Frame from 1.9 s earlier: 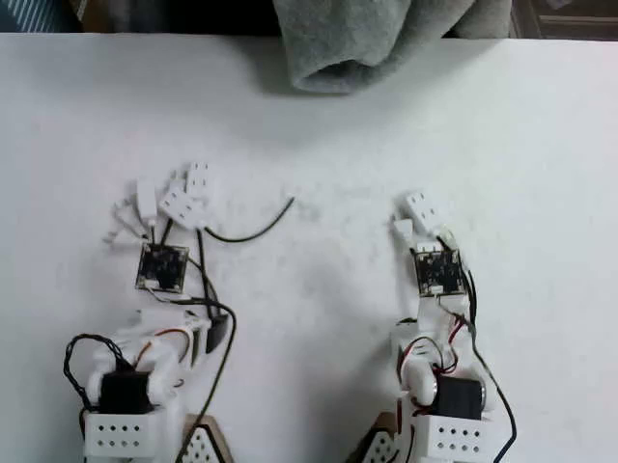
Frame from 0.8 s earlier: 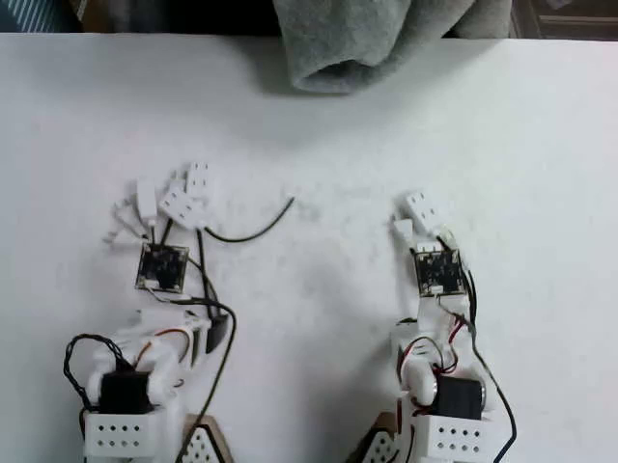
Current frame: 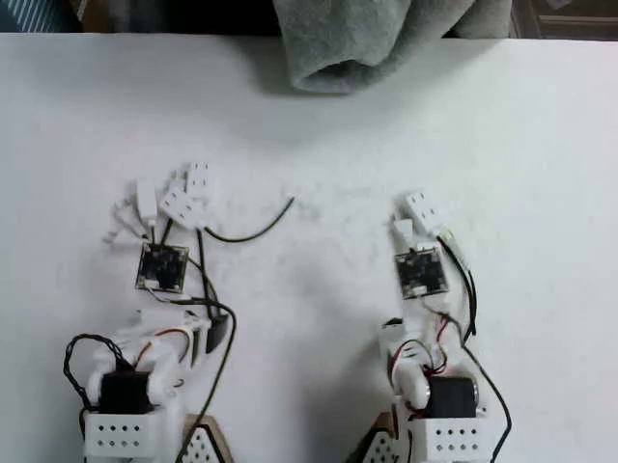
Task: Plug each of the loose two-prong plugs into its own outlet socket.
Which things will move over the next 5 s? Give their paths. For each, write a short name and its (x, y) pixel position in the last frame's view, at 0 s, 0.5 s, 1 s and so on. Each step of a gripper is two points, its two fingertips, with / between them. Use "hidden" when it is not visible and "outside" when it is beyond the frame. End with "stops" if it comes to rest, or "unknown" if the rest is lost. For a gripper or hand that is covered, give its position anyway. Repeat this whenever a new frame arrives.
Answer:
white outlet socket with black cord: (423, 213) (423, 213) (423, 213) (423, 213) hidden hidden hidden hidden (355, 191) (340, 225) (330, 245)
white two-prong plug with black cord: (405, 231) (405, 231) (405, 231) (405, 231) (405, 231) (405, 231) (405, 229) (396, 229) (387, 231) hidden (387, 231)
right gripper: (395, 319)/(418, 317) (364, 296)/(400, 288) (461, 193)/(549, 191) (425, 169)/(489, 176) (401, 184)/(454, 190) (403, 204)/(449, 205) (422, 171)/(454, 174) (394, 149)/(421, 158) (350, 165)/(379, 176) (332, 200)/(362, 206) (318, 177)/(367, 181)

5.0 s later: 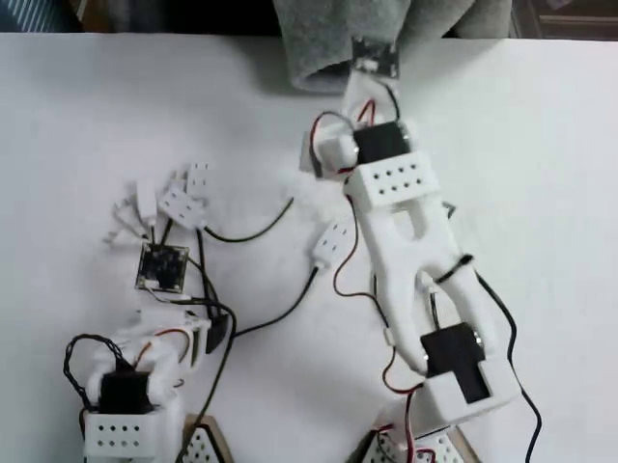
left gripper: (174, 322)/(213, 336) (174, 322)/(213, 336) (174, 322)/(214, 336) (174, 322)/(215, 336) (182, 322)/(237, 334) (182, 322)/(238, 333) (161, 237)/(223, 245) (206, 202)/(269, 217) (223, 182)/(286, 200) (279, 172)/(339, 186) (345, 203)/(402, 216)
right gripper: (318, 177)/(367, 181) (332, 191)/(381, 192) (353, 205)/(403, 205) (384, 220)/(435, 223) (419, 207)/(470, 230) (423, 207)/(473, 230) (429, 207)/(478, 231) (461, 199)/(504, 230) (466, 197)/(508, 230) (469, 198)/(509, 231) (485, 196)/(524, 233)

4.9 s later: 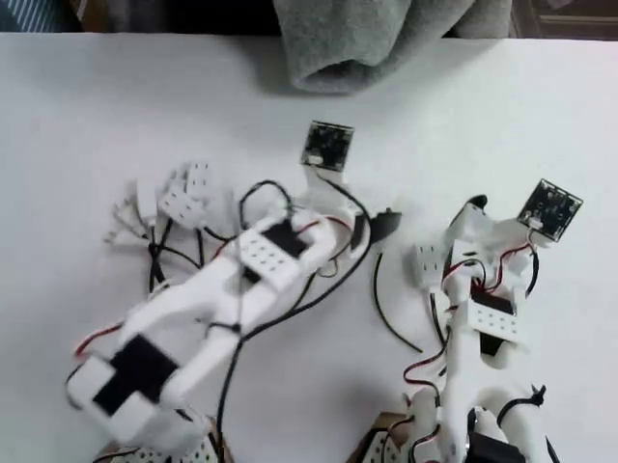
white two-prong plug with black cord: (387, 231) (387, 231) (387, 231) (387, 231) (377, 231) (352, 196) (326, 173) (294, 198) (278, 207) (270, 203) (268, 203)
left gripper: (343, 200)/(401, 214) (354, 214)/(408, 225) (372, 226)/(424, 238) (368, 224)/(407, 234) (370, 225)/(383, 230) (345, 193)/(360, 198) (319, 173)/(336, 177) (284, 198)/(309, 200) (265, 208)/(293, 207) (257, 205)/(286, 203) (256, 205)/(285, 203)
right gripper: (485, 196)/(523, 232) (488, 196)/(526, 233) (488, 196)/(526, 233) (488, 196)/(526, 233) (488, 196)/(526, 233) (488, 196)/(526, 233) (485, 196)/(524, 233) (472, 196)/(513, 231) (450, 236)/(493, 261) (445, 250)/(488, 274) (445, 251)/(488, 274)

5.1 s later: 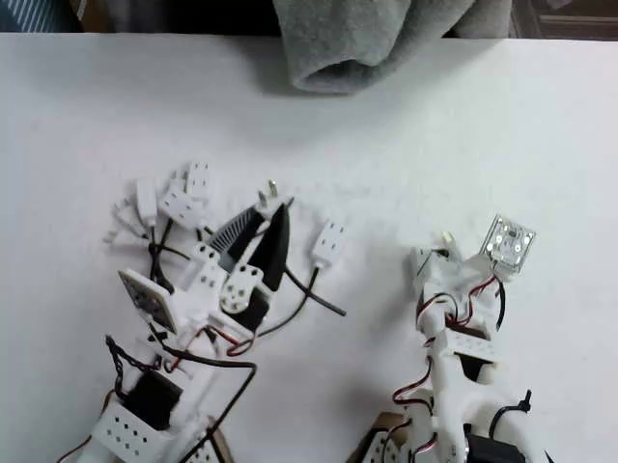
white two-prong plug with black cord: (268, 203) (265, 201) (263, 200) (263, 200) (263, 200) (263, 200) (263, 201) (264, 203) (267, 189) (271, 164) (280, 160)
left gripper: (256, 205)/(285, 203) (252, 203)/(281, 201) (250, 202)/(278, 200) (250, 202)/(278, 200) (250, 202)/(278, 200) (250, 202)/(278, 200) (251, 203)/(279, 201) (252, 205)/(279, 203) (254, 190)/(280, 190) (258, 165)/(282, 167) (268, 161)/(289, 164)
right gripper: (445, 251)/(488, 274) (445, 251)/(488, 274) (445, 251)/(488, 274) (445, 251)/(488, 274) (445, 251)/(488, 274) (445, 251)/(488, 274) (445, 251)/(488, 274) (445, 251)/(488, 274) (445, 251)/(488, 274) (445, 251)/(488, 274) (452, 230)/(497, 253)

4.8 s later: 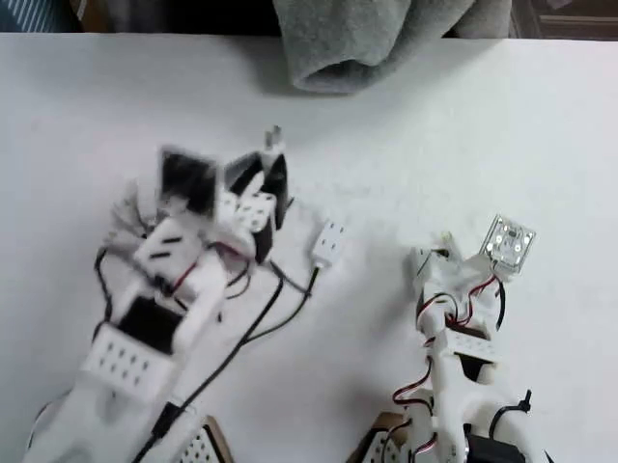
white two-prong plug with black cord: (273, 149) (289, 178) (294, 201) (294, 198) (292, 188) (291, 177) (291, 175) (291, 179) (298, 171) stops
left gripper: (261, 150)/(283, 153) (278, 178)/(299, 180) (284, 201)/(304, 203) (284, 198)/(304, 199) (281, 190)/(303, 189) (279, 179)/(301, 179) (279, 176)/(300, 176) (278, 180)/(300, 180) (286, 175)/(305, 176) stops
right gripper: (445, 251)/(488, 274) (462, 200)/(510, 222) (438, 161)/(494, 177) (385, 184)/(443, 191) (363, 186)/(423, 181) (272, 197)/(311, 171) (239, 182)/(278, 156) (261, 150)/(306, 128) (298, 121)/(346, 106) (281, 127)/(328, 109) (266, 132)/(312, 113)

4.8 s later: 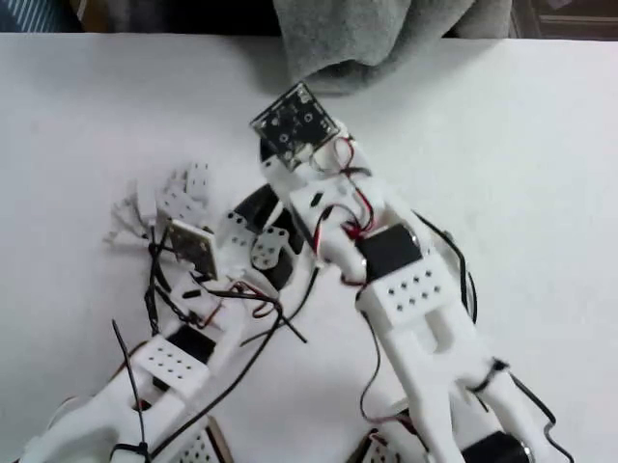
white two-prong plug with black cord: (296, 174) (297, 172) (297, 171) (299, 173) (294, 174) (289, 174) (283, 171) (276, 168) (248, 165) (215, 161) (177, 164)
left gripper: (284, 176)/(304, 176) (285, 175)/(305, 176) (286, 174)/(306, 175) (287, 177)/(307, 177) (283, 177)/(304, 177) (277, 175)/(298, 176) (271, 170)/(288, 172) (265, 164)/(279, 168) (237, 161)/(253, 164) (204, 159)/(224, 160) (167, 164)/(189, 162)
right gripper: (263, 136)/(309, 115) (270, 126)/(318, 109) (278, 116)/(326, 104) (279, 140)/(323, 128) (272, 142)/(315, 129) (285, 141)/(329, 129) (328, 133)/(375, 129) (372, 125)/(421, 128) (391, 147)/(442, 152) (403, 176)/(457, 182) (390, 198)/(445, 201)

